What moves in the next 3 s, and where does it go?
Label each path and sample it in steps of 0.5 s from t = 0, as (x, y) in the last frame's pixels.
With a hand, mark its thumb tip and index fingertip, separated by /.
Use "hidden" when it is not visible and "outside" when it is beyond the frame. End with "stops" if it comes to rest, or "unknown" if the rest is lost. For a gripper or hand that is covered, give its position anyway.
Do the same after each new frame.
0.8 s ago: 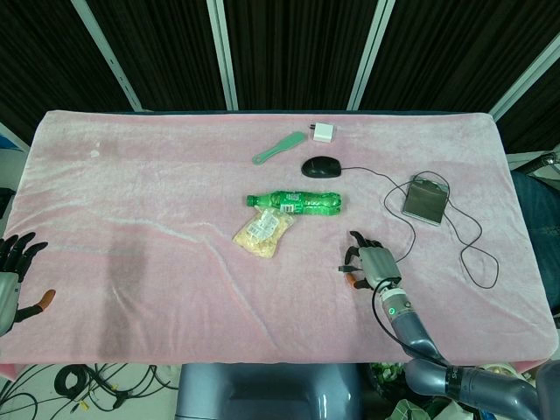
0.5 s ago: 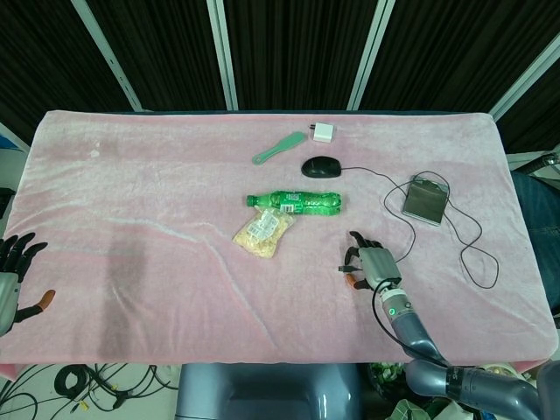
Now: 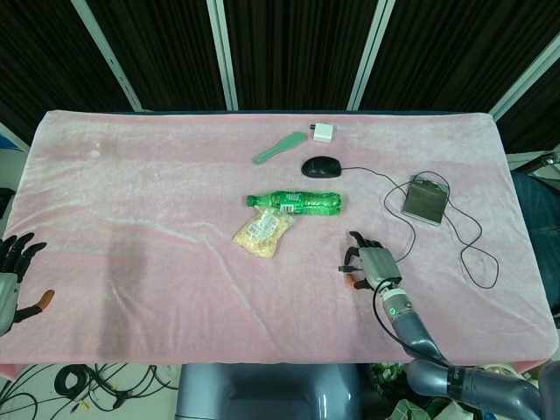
black USB plug of mouse cable: (347, 269) (347, 269) (347, 269) (346, 259) (344, 241) (341, 240) (349, 251)
right robot hand: (347, 274)/(347, 264) (346, 273)/(346, 266) (345, 273)/(346, 267) (344, 262)/(344, 256) (342, 245)/(341, 239) (339, 244)/(338, 238) (348, 256)/(347, 249)

